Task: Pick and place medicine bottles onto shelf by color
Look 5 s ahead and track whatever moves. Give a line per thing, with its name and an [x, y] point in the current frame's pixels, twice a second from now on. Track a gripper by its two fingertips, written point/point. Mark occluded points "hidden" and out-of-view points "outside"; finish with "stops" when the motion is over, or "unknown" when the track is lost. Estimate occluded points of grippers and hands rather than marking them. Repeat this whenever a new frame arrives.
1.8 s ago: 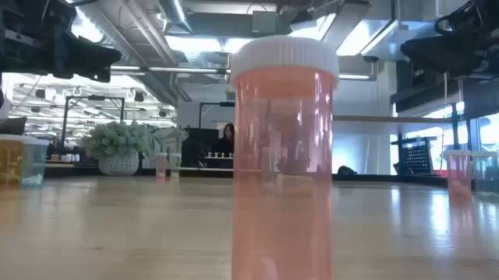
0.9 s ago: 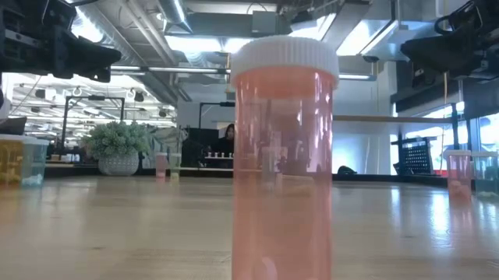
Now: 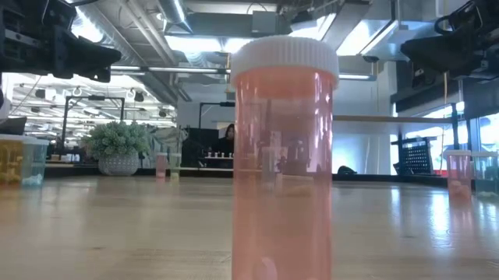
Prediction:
robot's left gripper: [115, 57]/[115, 57] [115, 57]/[115, 57] [115, 57]/[115, 57] [115, 57]/[115, 57] [115, 56]/[115, 56] [129, 21]/[129, 21] [144, 15]/[144, 15] [149, 6]/[149, 6] stops
robot's right gripper: [407, 45]/[403, 48] [411, 11]/[409, 13] [381, 9]/[381, 9] [408, 10]/[408, 10] [454, 8]/[454, 8] [451, 11]/[450, 12] [455, 12]/[450, 21] [458, 12]/[446, 27] outside/[483, 73] [497, 101]/[479, 112] outside/[484, 124]

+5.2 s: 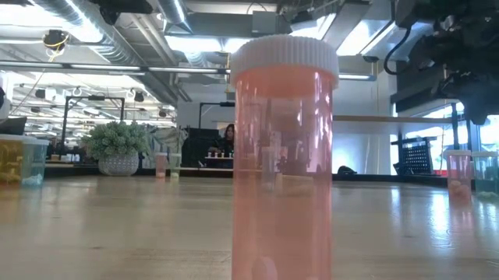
robot's right gripper: outside/[483, 124] outside/[483, 124] [497, 114]/[484, 124] [494, 113]/[481, 123] [471, 108]/[460, 119] [475, 110]/[468, 121] [474, 113]/[466, 125] outside/[481, 126] [495, 116]/[475, 126] outside/[488, 151] outside/[488, 156]

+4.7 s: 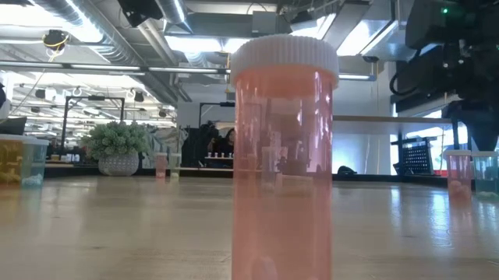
blue medicine bottle: [487, 176] [487, 176] [487, 176] [487, 176] [487, 176] [486, 176] [486, 175] [485, 175] [480, 166] [457, 123] [428, 85]
robot's left gripper: [160, 17]/[160, 17] [160, 17]/[160, 17] [160, 17]/[160, 17] [160, 17]/[160, 17] [160, 17]/[160, 17] [160, 17]/[160, 17] [160, 17]/[160, 17] [160, 17]/[160, 17] [160, 17]/[160, 17] [164, 13]/[164, 13] outside
robot's right gripper: outside/[491, 155] outside/[481, 155] outside/[484, 167] [493, 161]/[477, 166] [497, 163]/[481, 167] [495, 163]/[480, 167] [493, 163]/[480, 167] [486, 163]/[479, 165] [496, 161]/[490, 165] [463, 117]/[459, 121] [430, 64]/[432, 69]

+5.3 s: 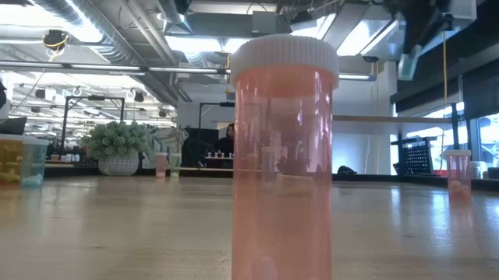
blue medicine bottle: [409, 63] [379, 59] [377, 78] [383, 96] [385, 106] [381, 107] [380, 108] [380, 113] stops
robot's right gripper: [403, 54]/[408, 57] [371, 50]/[376, 53] [373, 74]/[379, 75] [377, 93]/[385, 94] [378, 102]/[386, 102] [375, 104]/[383, 104] [374, 105]/[382, 105] [374, 112]/[382, 112] [373, 114]/[383, 114] [372, 113]/[384, 114] [369, 108]/[381, 108]

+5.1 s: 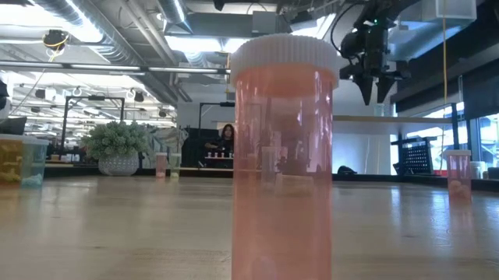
robot's left gripper: outside [256, 4]/[256, 4] [245, 13]/[245, 13] [243, 6]/[243, 6] [239, 1]/[239, 1] [223, 14]/[223, 14] outside outside [201, 3]/[201, 3] stops
robot's right gripper: [367, 104]/[379, 105] [359, 72]/[369, 73] [367, 14]/[369, 18] outside/[383, 8] outside/[412, 18] [403, 16]/[388, 35] [366, 50]/[351, 64] [339, 106]/[326, 114] [315, 147]/[305, 151] [305, 161]/[297, 165] [296, 174]/[291, 178]

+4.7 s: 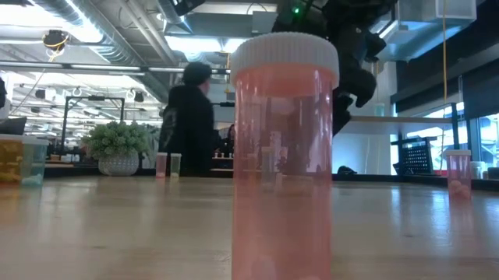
robot's left gripper: [201, 2]/[201, 2] [201, 2]/[201, 2] [201, 2]/[201, 2] [201, 2]/[201, 2] [202, 2]/[202, 2] [202, 2]/[202, 2] [202, 2]/[202, 2] [202, 1]/[202, 1] [202, 1]/[202, 1] outside outside
robot's right gripper: [301, 169]/[295, 173] [298, 180]/[293, 182] [297, 180]/[291, 182] [298, 184]/[292, 185] [302, 200]/[295, 199] [300, 201]/[296, 200] [303, 195]/[300, 195] [307, 191]/[304, 192] [304, 150]/[302, 154] [293, 71]/[293, 77] [290, 26]/[293, 31]

